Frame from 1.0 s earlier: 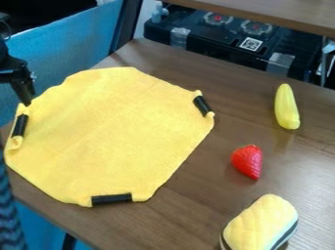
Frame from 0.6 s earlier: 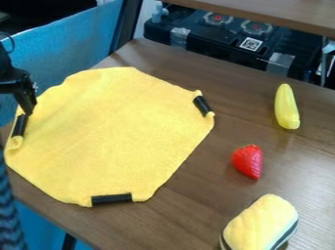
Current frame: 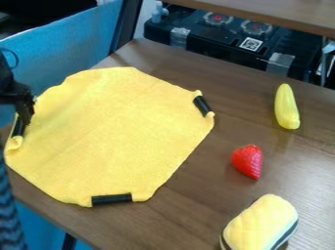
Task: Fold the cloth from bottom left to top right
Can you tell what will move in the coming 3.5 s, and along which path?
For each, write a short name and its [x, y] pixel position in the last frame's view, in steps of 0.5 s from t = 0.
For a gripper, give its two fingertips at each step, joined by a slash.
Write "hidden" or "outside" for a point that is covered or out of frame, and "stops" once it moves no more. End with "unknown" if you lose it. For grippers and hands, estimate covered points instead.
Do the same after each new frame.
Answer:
yellow cloth: [108, 134] [107, 135] [101, 136] [107, 136] [122, 135] [135, 133] [142, 127] [148, 123]
gripper: [25, 125]/[28, 120] [14, 135]/[21, 130] [6, 135]/[13, 132] [34, 126]/[42, 123] [85, 110]/[94, 108] [132, 97]/[141, 96] [161, 96]/[170, 94] [184, 95]/[194, 93]

